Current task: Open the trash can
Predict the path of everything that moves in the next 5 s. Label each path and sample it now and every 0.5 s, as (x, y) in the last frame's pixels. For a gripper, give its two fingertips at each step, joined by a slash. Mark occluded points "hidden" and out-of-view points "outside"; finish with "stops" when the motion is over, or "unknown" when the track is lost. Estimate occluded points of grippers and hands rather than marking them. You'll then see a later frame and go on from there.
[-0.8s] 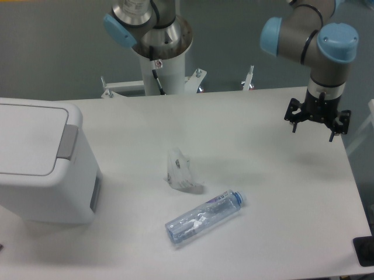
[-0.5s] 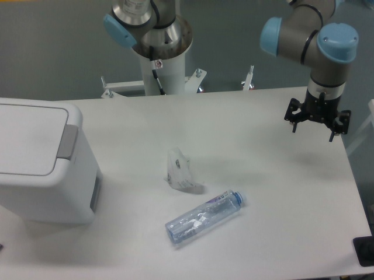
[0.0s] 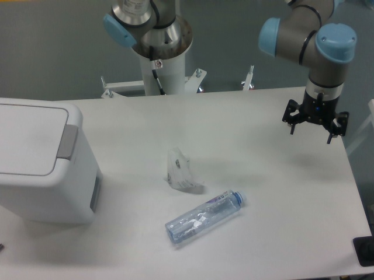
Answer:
white trash can lid: (29, 139) (29, 139) (29, 139) (29, 139) (29, 139) (29, 139) (29, 139) (22, 130) (14, 119) hidden hidden
gripper: (328, 143)/(293, 134) (313, 149)/(279, 141) (291, 159)/(256, 156) (246, 168)/(208, 163) (207, 175)/(166, 166) (174, 176)/(130, 166) (124, 171)/(79, 157) (111, 170)/(68, 155) (109, 170)/(66, 155) (109, 170)/(67, 156) (136, 170)/(91, 158)

